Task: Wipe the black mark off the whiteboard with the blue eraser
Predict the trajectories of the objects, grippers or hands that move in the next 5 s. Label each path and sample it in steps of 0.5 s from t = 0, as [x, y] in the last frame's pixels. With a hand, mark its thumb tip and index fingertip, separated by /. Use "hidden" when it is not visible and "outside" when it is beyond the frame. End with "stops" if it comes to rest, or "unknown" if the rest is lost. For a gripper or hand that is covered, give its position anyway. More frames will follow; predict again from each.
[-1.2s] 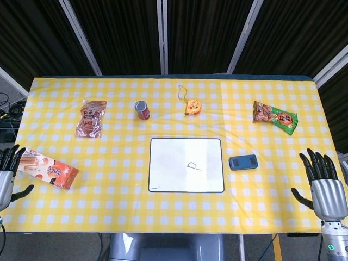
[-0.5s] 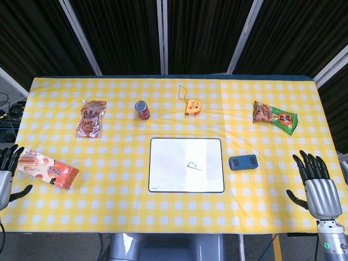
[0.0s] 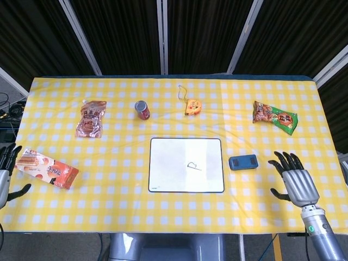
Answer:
blue eraser: [243, 162] [243, 162] [243, 162] [243, 162] [243, 162] [231, 162] [212, 163] [179, 174] [176, 173] [189, 167] [202, 159]
right robot hand: [271, 189]/[269, 162] [259, 182]/[256, 157] [250, 178]/[247, 154] [245, 173]/[243, 152] [246, 173]/[244, 153] [235, 172]/[233, 153] [216, 172]/[213, 155] [184, 181]/[181, 164] [180, 181]/[177, 164] [193, 175]/[190, 158] [206, 167]/[204, 151]

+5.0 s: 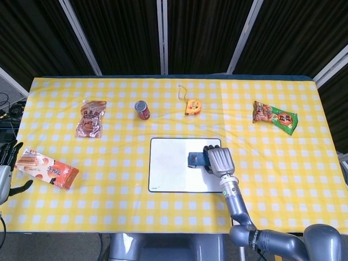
blue eraser: [202, 159] [193, 161] [183, 167] [188, 164] [202, 157] [194, 163] [196, 163] [223, 157] [242, 161] stops
left robot hand: [32, 181]/[23, 142] [33, 181]/[24, 142] [33, 181]/[24, 142] [33, 181]/[23, 142] [33, 181]/[24, 142] [33, 180]/[24, 142] [33, 180]/[24, 142] [35, 182]/[26, 144] [37, 183]/[29, 145] stops
right robot hand: [206, 167]/[204, 151] [197, 169]/[195, 153] [187, 175]/[185, 159] [191, 172]/[189, 156] [205, 165]/[204, 149] [198, 171]/[196, 155] [200, 171]/[197, 154] [227, 166]/[227, 149] [246, 171]/[245, 151] [251, 177]/[250, 149] [259, 181]/[260, 148]

